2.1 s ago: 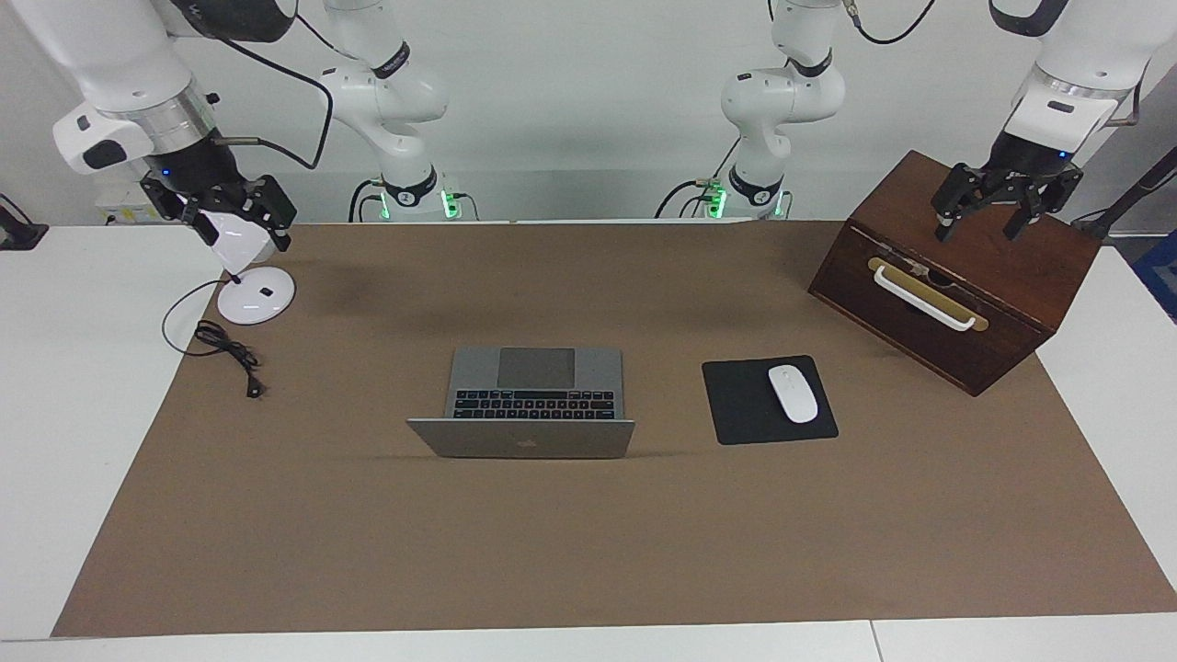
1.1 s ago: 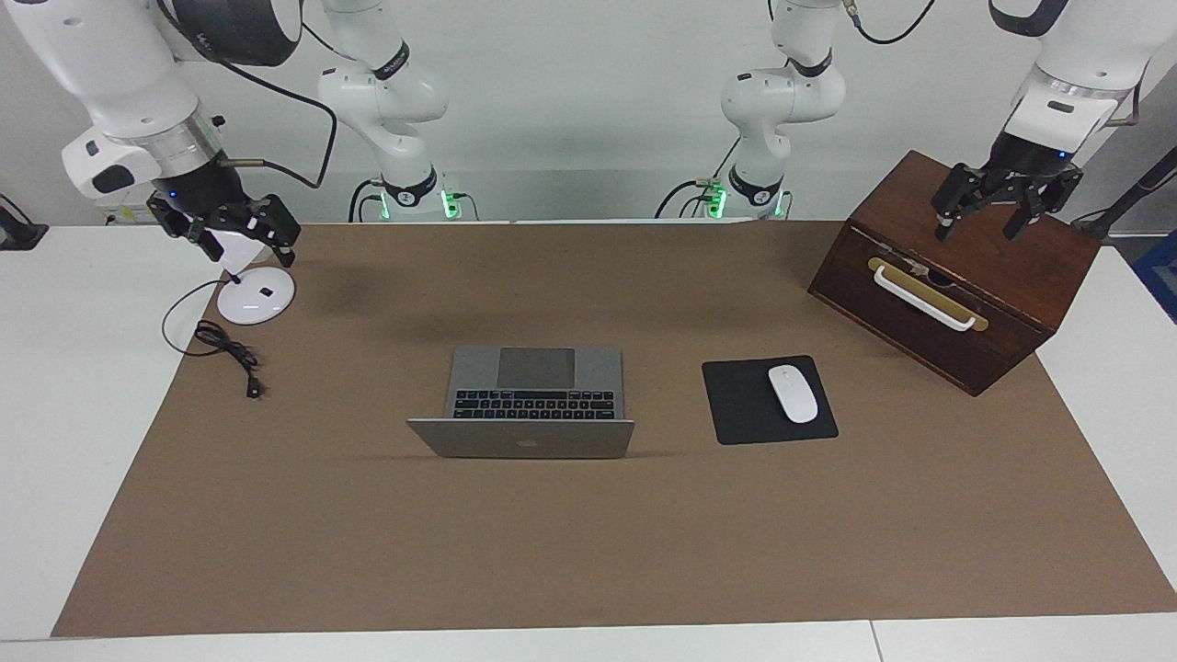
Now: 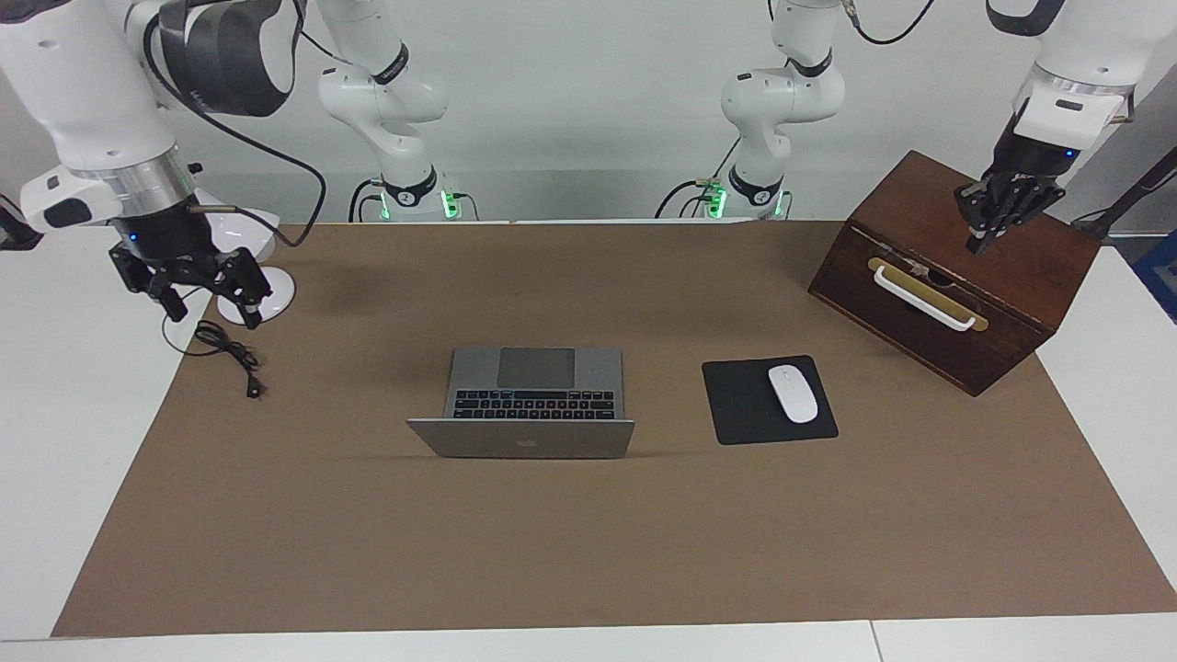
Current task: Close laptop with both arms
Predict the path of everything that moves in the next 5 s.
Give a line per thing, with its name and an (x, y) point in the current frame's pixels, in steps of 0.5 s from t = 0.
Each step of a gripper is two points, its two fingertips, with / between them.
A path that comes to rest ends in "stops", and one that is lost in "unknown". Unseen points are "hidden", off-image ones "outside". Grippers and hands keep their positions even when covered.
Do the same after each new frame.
robot's left gripper: (978, 248)/(978, 248) (929, 269)/(929, 269) (819, 292)/(819, 292) (732, 307)/(732, 307) (657, 337)/(657, 337) (624, 349)/(625, 349) (604, 359)/(605, 359) stops
robot's right gripper: (182, 319)/(252, 326) (164, 413)/(231, 420) (197, 511)/(227, 512) (349, 526)/(350, 526) (442, 521)/(442, 521) (522, 502)/(522, 502) (526, 490)/(527, 490) (525, 464)/(525, 464) (513, 417)/(514, 417) (499, 393)/(500, 393) (496, 371)/(496, 371)

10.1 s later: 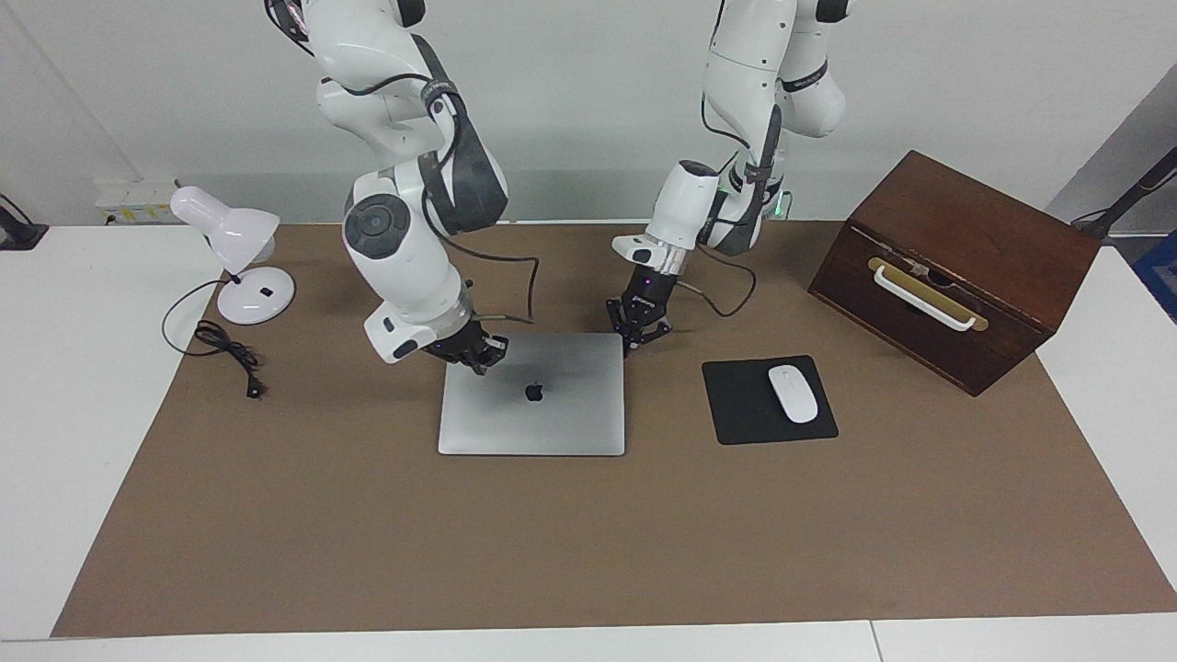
robot's left gripper: (623, 358)/(624, 359) (667, 322)/(667, 322) (743, 289)/(746, 290) (794, 271)/(844, 280) (883, 242)/(945, 245) (906, 222)/(969, 224) (899, 236)/(962, 238) (902, 239)/(965, 241) (902, 240)/(965, 241) (905, 243)/(967, 243) (900, 252)/(961, 253)
robot's right gripper: (479, 372)/(480, 372) (367, 401)/(367, 401) (291, 385)/(302, 384) (206, 317)/(275, 315) (153, 271)/(233, 269) (171, 240)/(239, 229) (221, 229)/(293, 229) (229, 227)/(300, 228) (222, 238)/(291, 242) stops

